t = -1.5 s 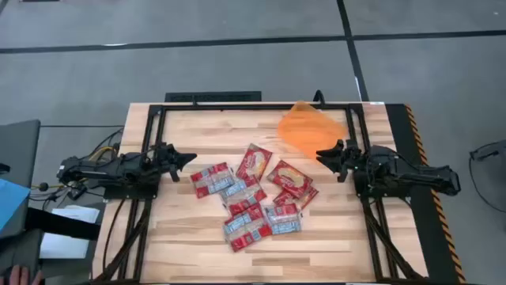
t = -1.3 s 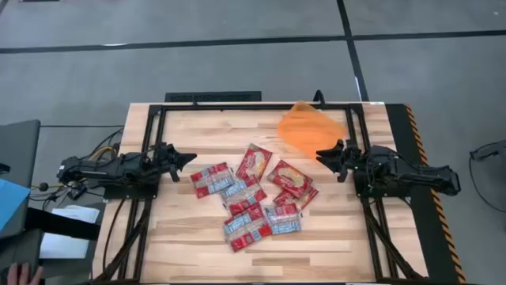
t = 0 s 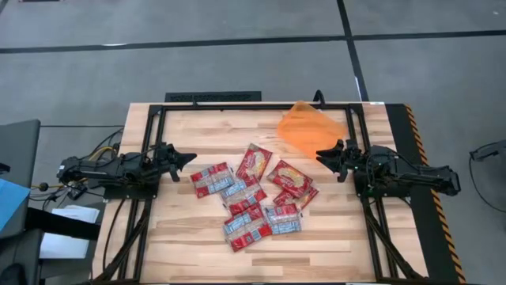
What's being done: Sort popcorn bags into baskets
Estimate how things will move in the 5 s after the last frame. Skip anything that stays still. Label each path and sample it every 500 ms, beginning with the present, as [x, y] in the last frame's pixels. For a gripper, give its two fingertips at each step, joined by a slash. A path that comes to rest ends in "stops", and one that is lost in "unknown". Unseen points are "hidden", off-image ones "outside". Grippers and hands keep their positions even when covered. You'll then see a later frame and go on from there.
red and blue popcorn bag: [212, 180] [212, 180] [212, 180] [212, 180] [212, 180] [212, 180] [212, 180] [215, 180] [217, 182] [223, 173] [265, 123]
robot's left gripper: [197, 155]/[197, 155] [195, 150]/[195, 150] [191, 143]/[191, 143] [183, 132]/[183, 133] [205, 145]/[209, 151] [210, 159]/[216, 168] [208, 162]/[213, 172] [210, 173]/[213, 180] [212, 179]/[212, 179] [226, 162]/[226, 163] [261, 116]/[261, 117]
robot's right gripper: [316, 158]/[316, 153] [316, 158]/[316, 153] [316, 157]/[316, 152] [317, 156]/[316, 153] [319, 153]/[318, 150] [317, 157]/[317, 153] [317, 157]/[317, 154] [317, 157]/[317, 154] [317, 157]/[317, 154] [320, 151]/[319, 148] [330, 142]/[328, 139]

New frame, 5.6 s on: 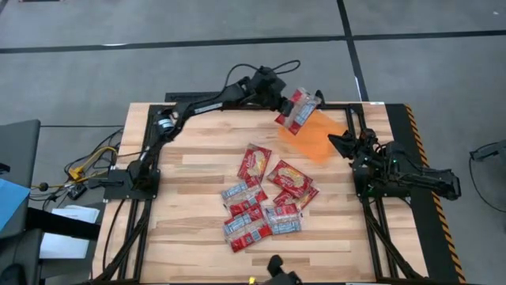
red and blue popcorn bag: [298, 111] [299, 114] [300, 117] [299, 126] [298, 128] [298, 128] [298, 128] [299, 129] stops
red popcorn bag: [289, 178] [289, 178] [289, 178] [289, 178] [289, 178] [289, 178] [289, 178] [289, 178] [288, 177] [288, 166] [295, 147]
robot's left gripper: [293, 105]/[293, 105] [294, 109]/[295, 109] [295, 112]/[295, 112] [295, 110]/[299, 112] [295, 106]/[300, 109] [278, 102]/[280, 109] [251, 122]/[253, 130] [249, 135]/[250, 145] [248, 134]/[251, 144] [254, 132]/[260, 140] [276, 129]/[283, 131]
robot's right gripper: [329, 138]/[328, 135] [329, 137]/[328, 135] [328, 137]/[327, 135] [328, 137]/[327, 135] [322, 143]/[322, 141] [315, 152]/[317, 148] [301, 178]/[304, 172] [299, 184]/[303, 176] [301, 180]/[301, 180] [299, 167]/[299, 167] [312, 146]/[312, 146]

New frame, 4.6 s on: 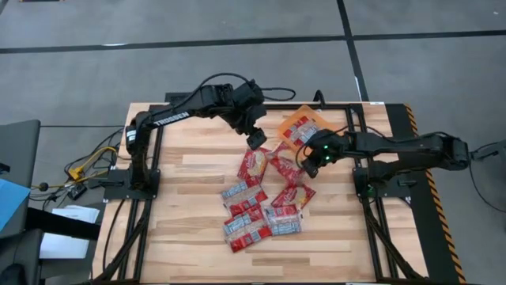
red popcorn bag: [289, 163] [297, 143] [304, 127] [305, 127] [307, 128] [312, 131] [318, 134] [315, 130] [314, 125] [315, 120] [315, 117]
robot's left gripper: [258, 132]/[264, 139] [279, 131]/[285, 133] [282, 128]/[287, 127] [295, 129]/[299, 129] [303, 137]/[304, 137] [301, 133]/[301, 133] [298, 122]/[298, 122] [297, 124]/[297, 124] [295, 124]/[301, 124] [300, 125]/[307, 122] [310, 128]/[311, 122]
robot's right gripper: [301, 163]/[301, 163] [314, 143]/[314, 143] [316, 134]/[316, 134] [314, 133]/[315, 133] [314, 133]/[315, 133] [319, 134]/[320, 133] [326, 135]/[326, 134] [324, 134]/[325, 134] [322, 122]/[323, 122] [320, 113]/[320, 113] [319, 115]/[320, 115]

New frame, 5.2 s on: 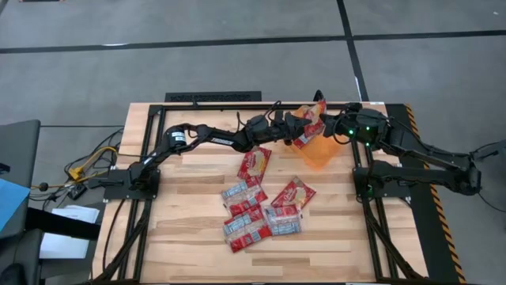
red popcorn bag: [315, 119] [314, 123] [322, 126] [315, 123] [314, 124] [318, 131] [317, 135] [316, 138] [316, 141] [316, 143] [316, 145]
robot's left gripper: [310, 126]/[311, 120] [311, 129]/[312, 128] [316, 130]/[316, 130] [309, 127]/[309, 127] [308, 128]/[308, 128] [313, 135]/[313, 135] [312, 140]/[312, 141] [316, 137]/[318, 140] [310, 134]/[315, 140] [260, 131]/[264, 138] [247, 147]/[251, 155]
robot's right gripper: [319, 115]/[319, 115] [318, 127]/[319, 127] [333, 126]/[337, 124] [347, 116]/[351, 115] [346, 116]/[351, 115] [347, 116]/[351, 115] [347, 117]/[352, 116] [347, 117]/[351, 116] [347, 118]/[351, 117] [336, 138]/[340, 136] [329, 184]/[332, 183]

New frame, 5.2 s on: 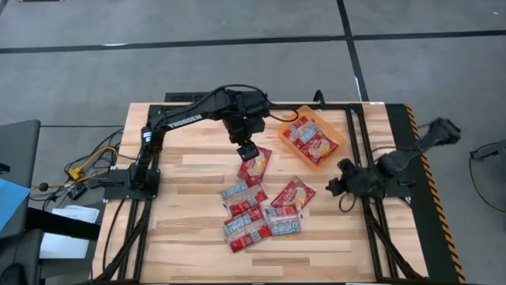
red popcorn bag: [293, 197] [293, 197] [293, 197] [289, 194] [288, 193] [287, 192] [285, 191] [285, 190] [286, 189] [286, 185] [284, 172]
robot's left gripper: [245, 144]/[249, 153] [247, 152]/[252, 157] [255, 158]/[260, 163] [266, 173]/[271, 177] [275, 181]/[280, 187] [277, 185]/[283, 190] [270, 182]/[277, 187] [274, 185]/[281, 189] [277, 184]/[278, 184] [277, 178]/[277, 178] [278, 166]/[278, 166]
robot's right gripper: [325, 189]/[328, 188] [314, 201]/[317, 202] [303, 200]/[309, 203] [297, 192]/[303, 194] [297, 190]/[302, 192] [294, 186]/[299, 188] [292, 186]/[297, 187] [289, 182]/[294, 183] [288, 183]/[294, 184] [290, 185]/[295, 186] [299, 182]/[303, 182]

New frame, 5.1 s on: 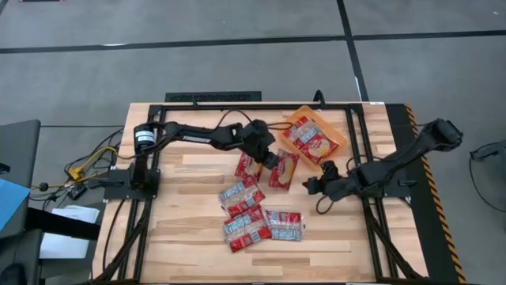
red popcorn bag: [283, 169] [279, 170] [276, 170] [275, 169] [275, 169] [281, 173] [288, 163] [294, 154] [300, 144] [302, 123] [307, 127]
red popcorn bag: [250, 162] [250, 162] [250, 162] [250, 162] [250, 162] [260, 164] stops
robot's left gripper: [278, 163]/[278, 163] [285, 155]/[285, 155] [275, 156]/[275, 157] [266, 159]/[273, 166] [263, 163]/[272, 170] [268, 170]/[276, 176] [272, 174]/[275, 176] [277, 168]/[277, 168] [295, 141]/[295, 141] [297, 124]/[297, 124] [306, 128]/[306, 128]
robot's right gripper: [302, 183]/[306, 183] [309, 187]/[313, 187] [310, 188]/[314, 187] [306, 187]/[310, 186] [301, 185]/[305, 185] [289, 184]/[293, 184] [280, 187]/[284, 187] [287, 185]/[291, 185] [307, 187]/[310, 186] [319, 199]/[323, 198] [320, 199]/[324, 198]

